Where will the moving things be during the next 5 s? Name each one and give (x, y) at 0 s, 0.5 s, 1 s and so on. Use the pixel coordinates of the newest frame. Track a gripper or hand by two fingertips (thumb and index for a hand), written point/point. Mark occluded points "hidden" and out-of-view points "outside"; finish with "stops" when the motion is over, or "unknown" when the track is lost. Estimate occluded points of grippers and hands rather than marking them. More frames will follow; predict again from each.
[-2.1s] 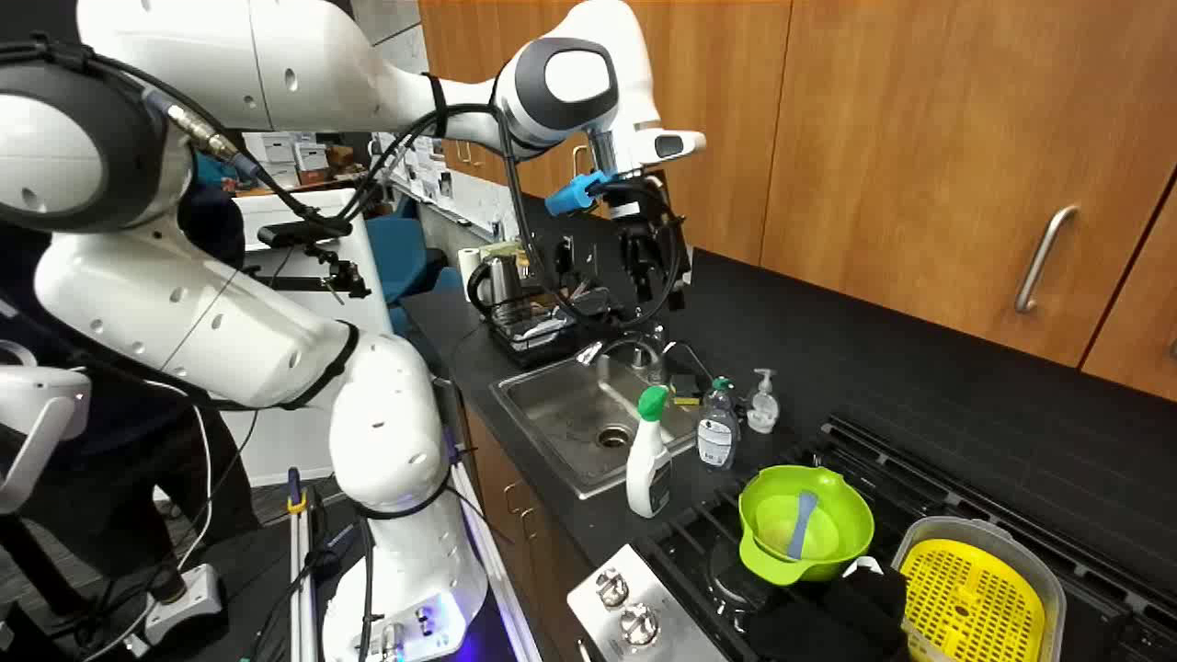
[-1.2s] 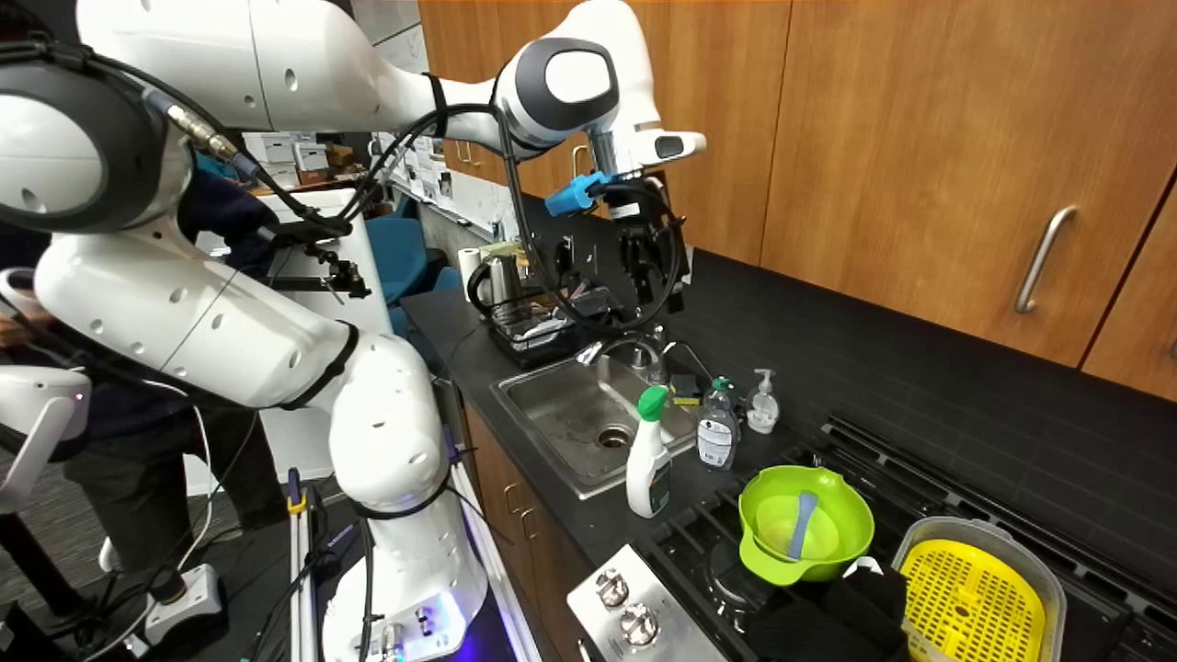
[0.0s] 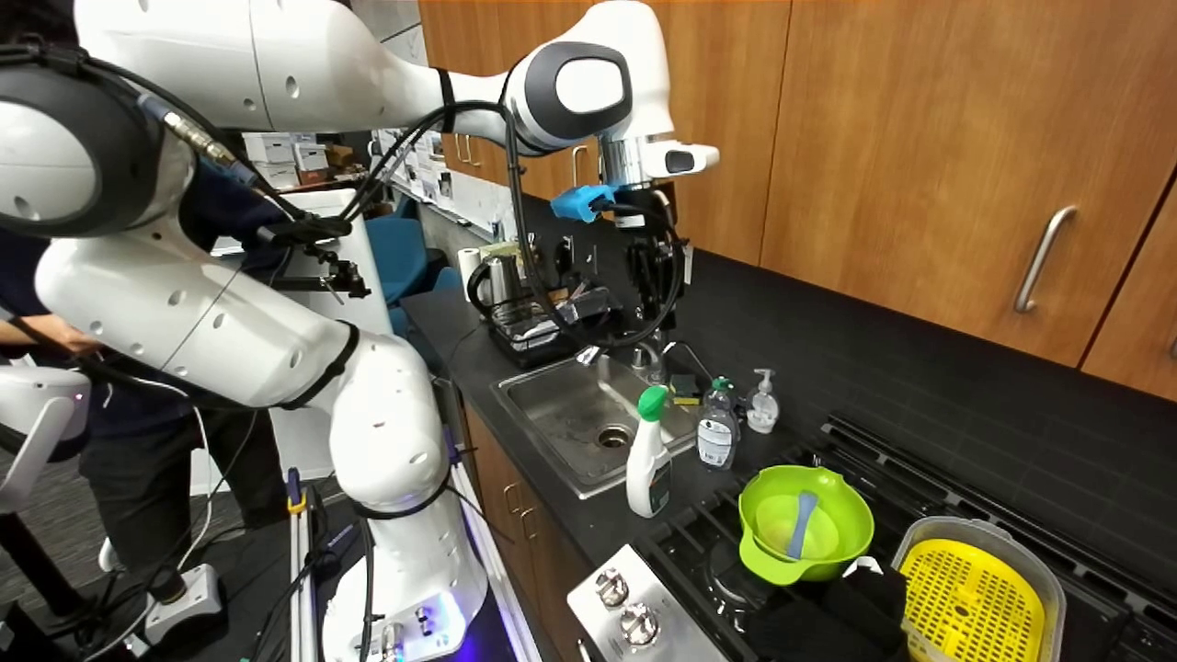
hand on the left: (81, 331)/(97, 344) (81, 331)/(97, 344) (81, 331)/(97, 344) (93, 338)/(107, 352) (111, 348)/(123, 365) (112, 352)/(126, 372) (86, 347)/(97, 363) (96, 341)/(109, 357) (107, 335)/(121, 351) (100, 349)/(115, 367) (69, 337)/(84, 359)
gripper: (668, 329)/(653, 320) (670, 327)/(649, 315) (673, 323)/(645, 308) (673, 324)/(645, 309) (676, 336)/(648, 321) (698, 350)/(670, 334) (708, 365)/(699, 345) (691, 382)/(688, 373) (689, 368)/(679, 346) (680, 362)/(667, 347) (673, 408)/(667, 399)

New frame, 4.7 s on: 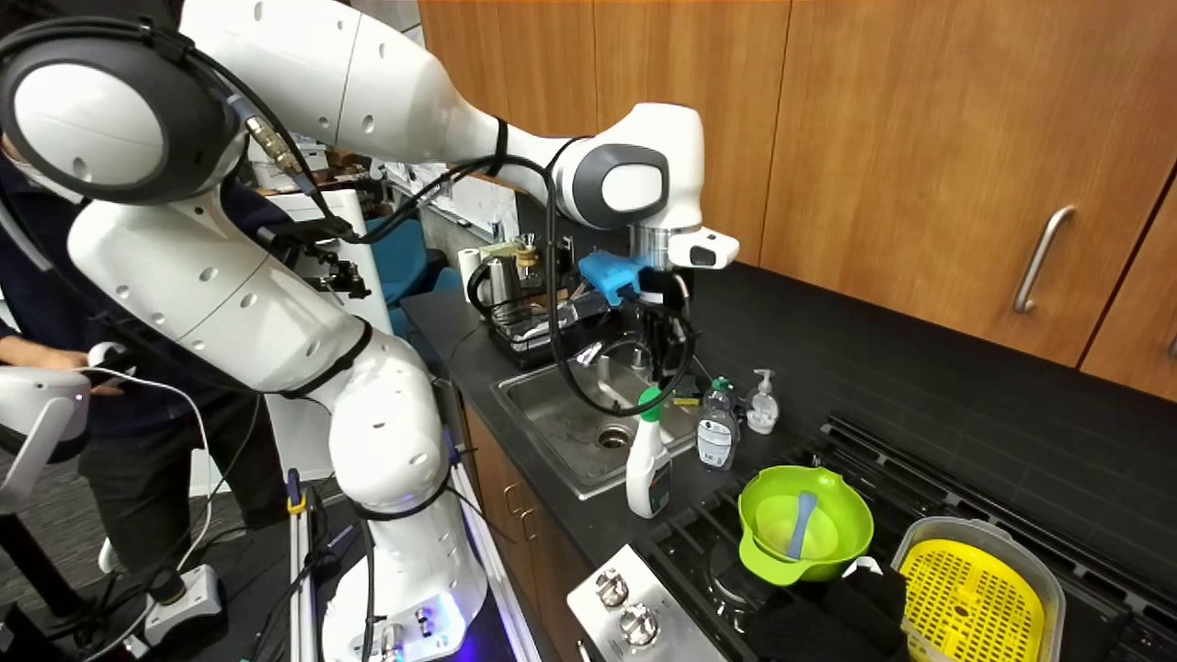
hand on the left: (96, 359)/(110, 377) (46, 317)/(61, 342) outside (11, 331)/(22, 351) (11, 337)/(22, 355) (13, 341)/(28, 357) (41, 345)/(58, 362) (54, 352)/(74, 365) (47, 350)/(67, 361) (36, 331)/(56, 347) (37, 320)/(60, 342)
gripper: (667, 388)/(660, 380) (675, 396)/(667, 378) (663, 360)/(650, 334) (630, 328)/(626, 325) (634, 333)/(620, 322) (633, 333)/(619, 323) (634, 332)/(618, 321) (642, 306)/(599, 294) (645, 323)/(600, 304) (646, 331)/(608, 306) (638, 336)/(604, 312)

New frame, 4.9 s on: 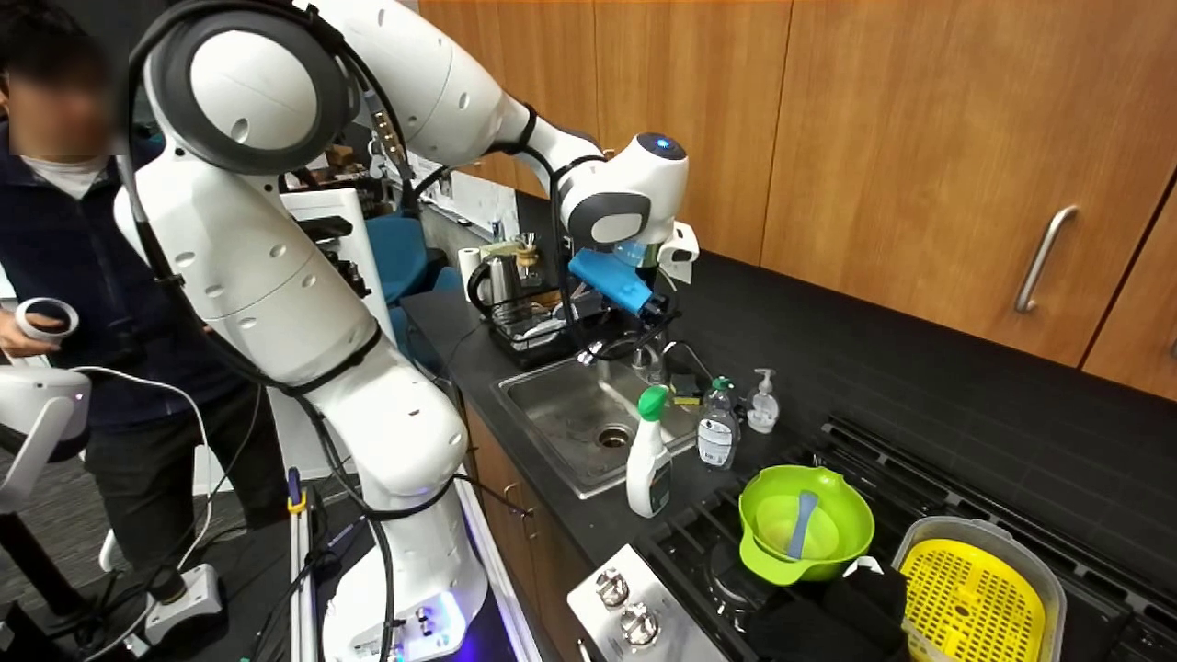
hand on the left: (37, 318)/(61, 340) (39, 326)/(60, 347) (43, 337)/(60, 355) (42, 343)/(57, 361) (30, 319)/(41, 346) (31, 307)/(44, 334) (32, 295)/(48, 321) (31, 286)/(46, 311) (26, 283)/(37, 307) (29, 287)/(42, 311) (31, 290)/(44, 314)
gripper: (640, 332)/(606, 308) (639, 352)/(609, 329) (648, 353)/(619, 333) (659, 360)/(628, 339) (668, 370)/(637, 346) (667, 380)/(636, 356) (670, 396)/(641, 371) (658, 399)/(635, 372) (641, 399)/(621, 372) (641, 400)/(622, 374) (636, 396)/(626, 381)

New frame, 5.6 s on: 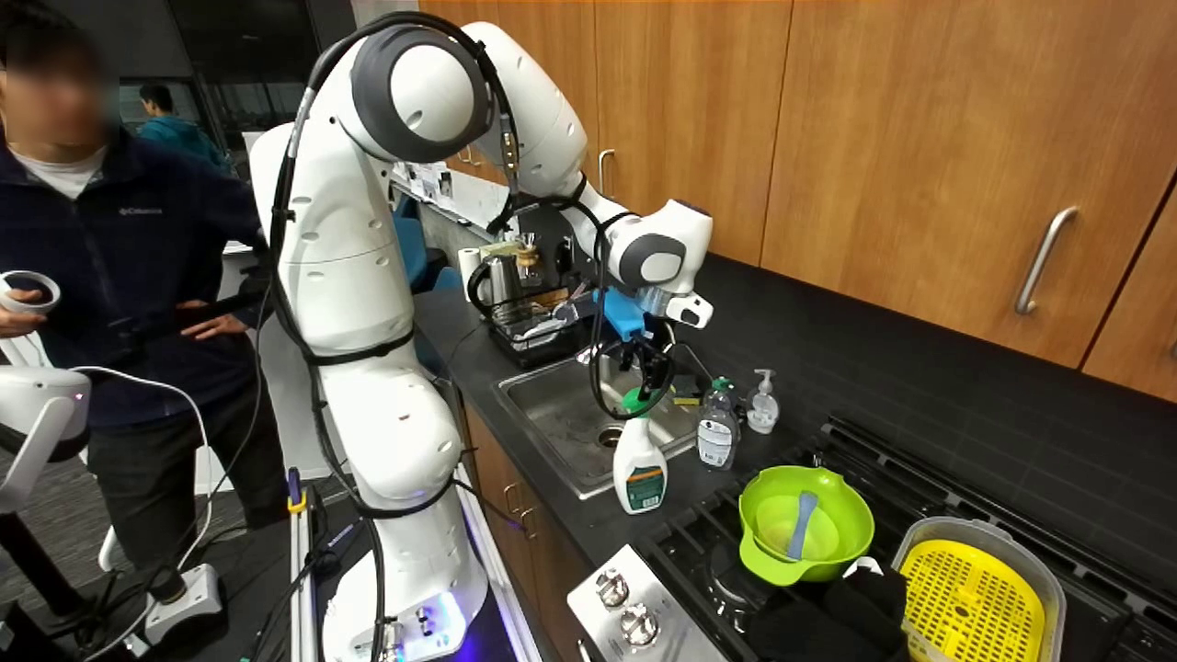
white spray bottle with green nozzle: (638, 460) (637, 459) (637, 458) (637, 458) (640, 460) (643, 461) (644, 463) (645, 465) (652, 447) stops
gripper: (642, 398)/(624, 371) (639, 402)/(625, 379) (635, 400)/(628, 389) (636, 401)/(629, 389) (640, 398)/(632, 386) (639, 402)/(633, 390) (638, 405)/(632, 392) (637, 408)/(632, 394) (644, 386)/(639, 372) (648, 375)/(643, 361) (652, 373)/(648, 358)

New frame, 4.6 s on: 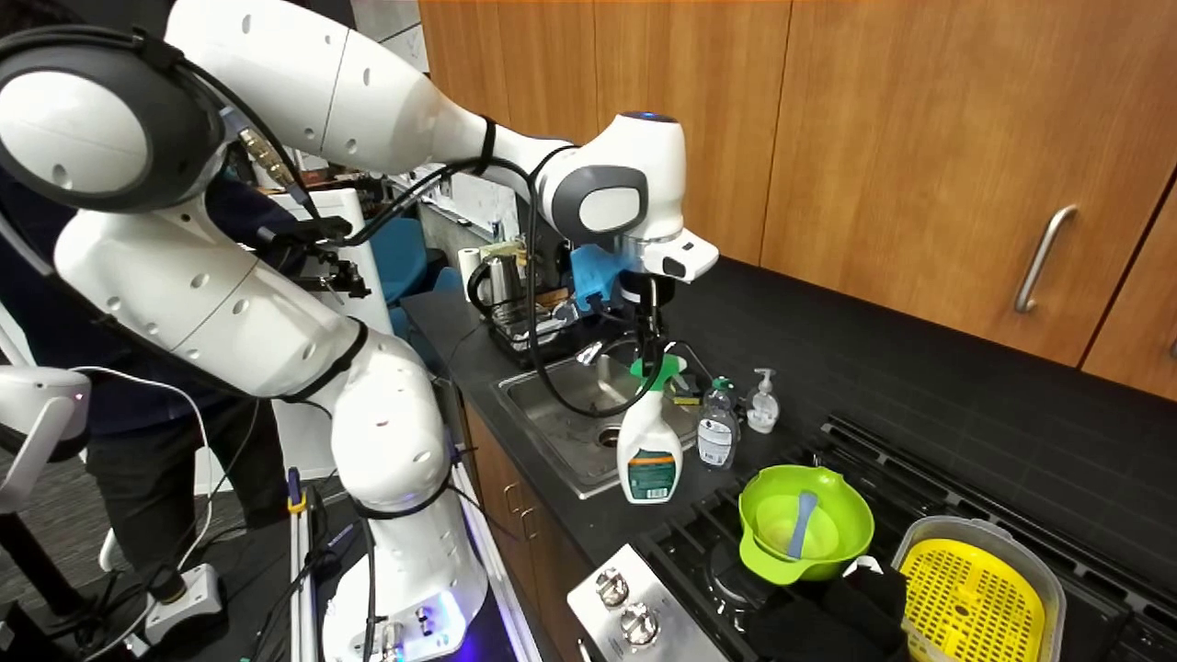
white spray bottle with green nozzle: (649, 440) (654, 438) (656, 436) (655, 431) (657, 405) (653, 391) (646, 387) (652, 392) (660, 400) (668, 407) (668, 409)
hand on the left: outside outside outside outside (15, 246)/(18, 287) (30, 250)/(41, 277) (17, 253)/(29, 276) outside outside outside outside
gripper: (649, 375)/(645, 361) (652, 373)/(648, 359) (656, 376)/(653, 361) (656, 374)/(654, 357) (652, 352)/(652, 335) (644, 337)/(646, 322) (637, 334)/(638, 319) (645, 339)/(649, 324) (651, 344)/(657, 328) (659, 347)/(666, 330) (661, 350)/(668, 333)

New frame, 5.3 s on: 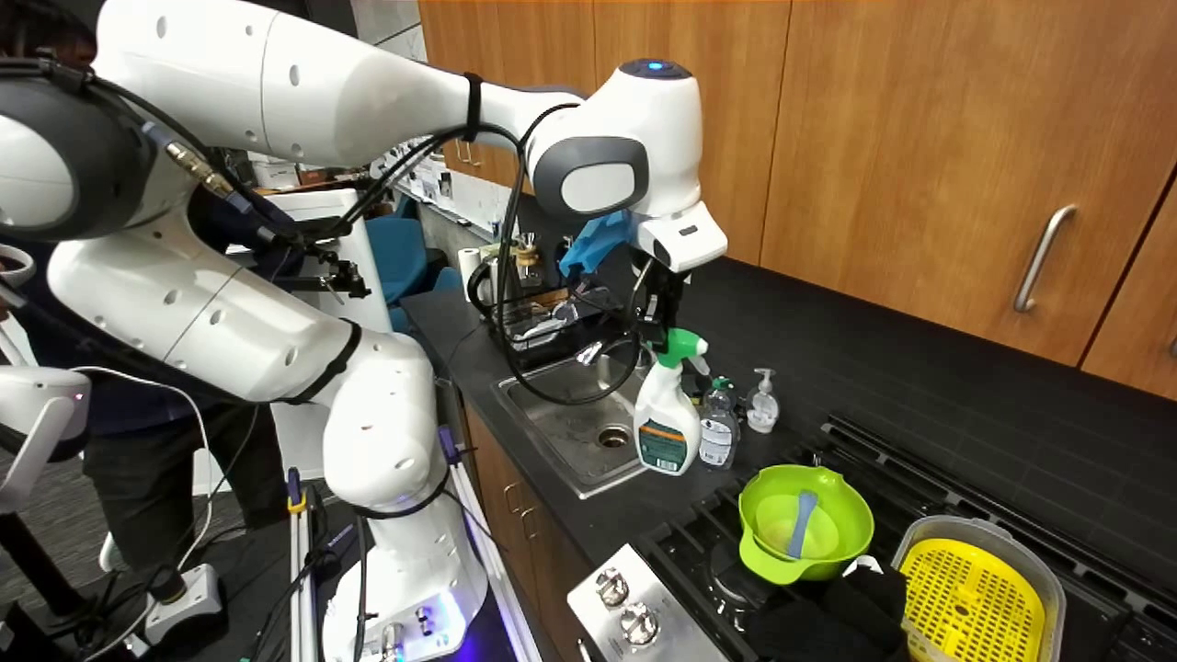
white spray bottle with green nozzle: (668, 410) (668, 410) (676, 424) (685, 440) (693, 455) (717, 466) (743, 447) (753, 429) (749, 423) (743, 429) (738, 441)
hand on the left: outside (62, 311)/(77, 333) (48, 320)/(61, 342) (33, 330)/(45, 352) (14, 332)/(21, 356) (10, 314)/(20, 336) (26, 306)/(37, 330) (51, 300)/(62, 326) (82, 299)/(96, 323) (102, 312)/(118, 332) (107, 327)/(121, 348)
gripper: (661, 351)/(667, 333) (661, 350)/(667, 333) (660, 355)/(667, 338) (674, 374)/(684, 356) (685, 392)/(697, 373) (702, 403)/(718, 382) (724, 366)/(743, 344) (732, 340)/(752, 318) (727, 335)/(745, 314) (721, 346)/(739, 325) (734, 360)/(753, 341)

